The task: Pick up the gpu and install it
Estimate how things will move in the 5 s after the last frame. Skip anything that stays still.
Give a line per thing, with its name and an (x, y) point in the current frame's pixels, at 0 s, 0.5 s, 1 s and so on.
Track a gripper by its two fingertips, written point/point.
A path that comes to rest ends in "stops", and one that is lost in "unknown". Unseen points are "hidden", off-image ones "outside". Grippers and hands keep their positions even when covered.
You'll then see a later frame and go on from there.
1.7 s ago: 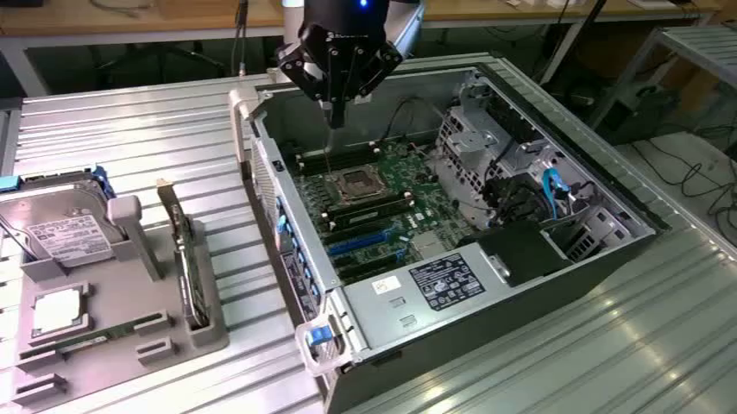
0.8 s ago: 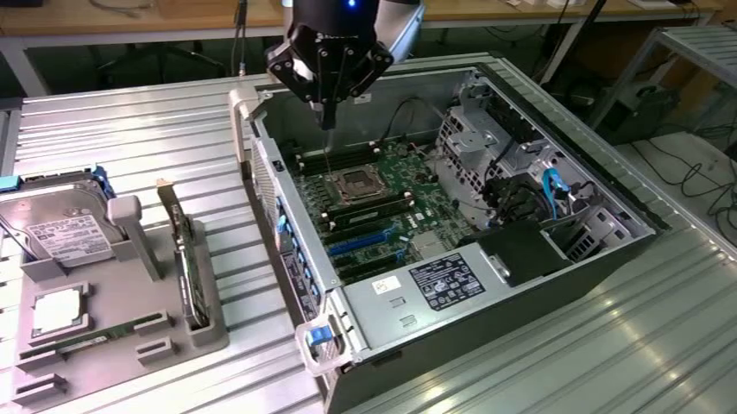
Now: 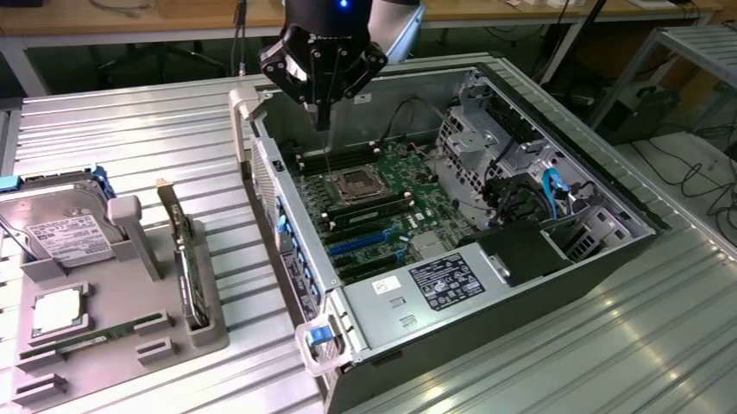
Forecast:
gripper: (322, 126)/(321, 126) (318, 126)/(318, 127) (315, 127)/(315, 127) (313, 127)/(312, 128) (310, 128)/(309, 128) (306, 129)/(305, 129) (301, 130)/(301, 130) (298, 130)/(298, 130) (295, 131)/(294, 131) (291, 132)/(290, 132) (287, 133)/(286, 133)

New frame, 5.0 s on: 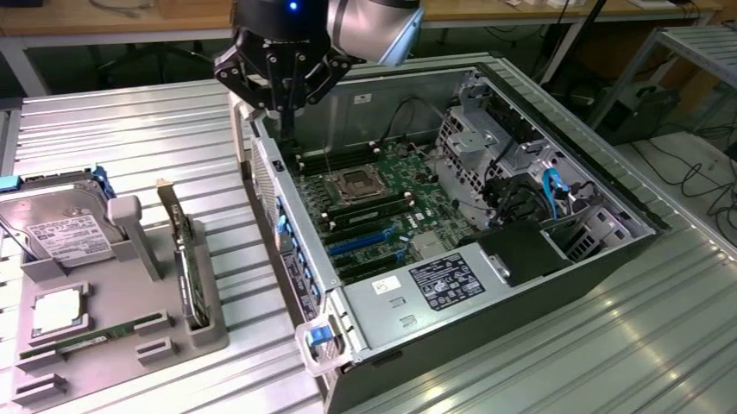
gripper: (287, 133)/(286, 133) (283, 133)/(282, 134) (280, 134)/(279, 134) (275, 135)/(275, 135) (272, 136)/(271, 136) (269, 137)/(268, 137) (265, 138)/(264, 138) (260, 139)/(260, 139) (256, 140)/(255, 140) (251, 141)/(250, 141) (247, 142)/(246, 142)

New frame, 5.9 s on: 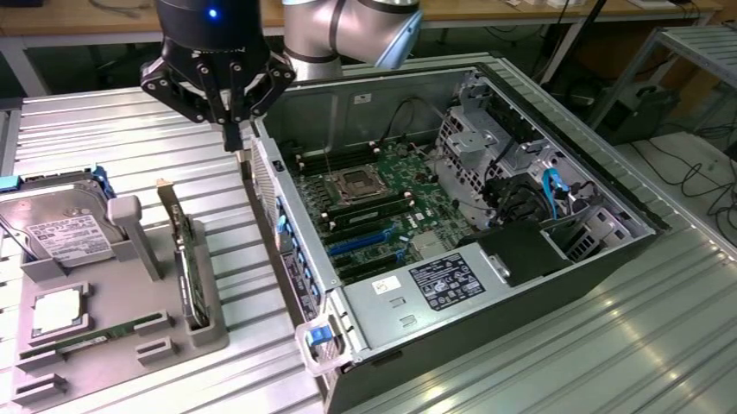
gripper: (235, 146)/(234, 146) (229, 147)/(229, 147) (224, 149)/(224, 149) (217, 151)/(216, 151) (207, 154)/(207, 154) (196, 158)/(196, 159) (185, 163)/(185, 163) (173, 167)/(172, 167) (160, 171)/(159, 171) (146, 175)/(145, 175) (134, 178)/(133, 178)

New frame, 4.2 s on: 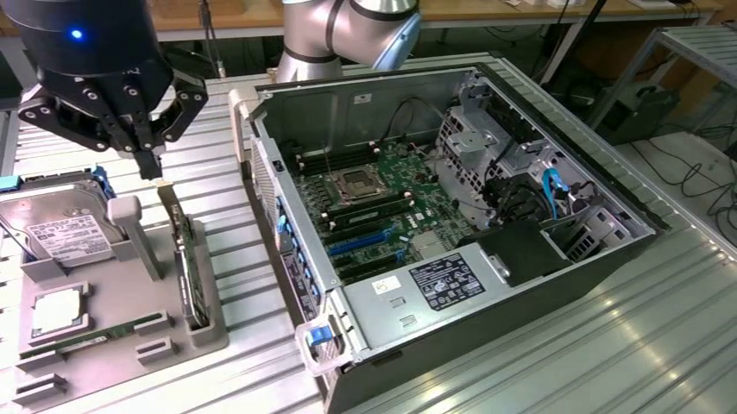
gripper: (154, 172)/(154, 173) (140, 176)/(139, 177) (134, 178)/(133, 178) (134, 178)/(133, 178) (134, 178)/(133, 178) (137, 178)/(130, 179) (156, 173)/(109, 181) (163, 175)/(103, 187) (167, 187)/(108, 200) (170, 194)/(112, 207) (174, 201)/(117, 214)

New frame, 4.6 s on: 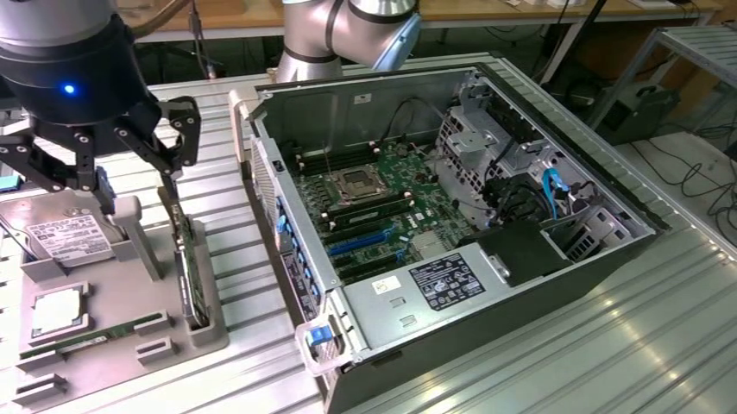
gripper: (171, 195)/(114, 208) (174, 204)/(118, 217) (178, 215)/(122, 229) (181, 221)/(126, 235) (184, 226)/(130, 240) (186, 233)/(133, 247) (188, 239)/(137, 253) (191, 243)/(140, 257) (193, 248)/(144, 262) (195, 253)/(146, 267) (198, 258)/(151, 272)

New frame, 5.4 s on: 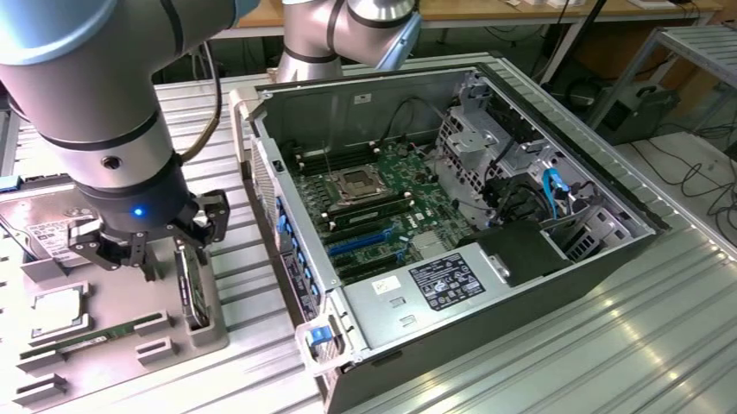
gripper: (201, 261)/(154, 274) (202, 265)/(156, 278) (204, 269)/(159, 282) (205, 271)/(161, 285) (207, 275)/(164, 288) (207, 277)/(171, 288) (205, 278)/(174, 288) (204, 279)/(181, 286) stops

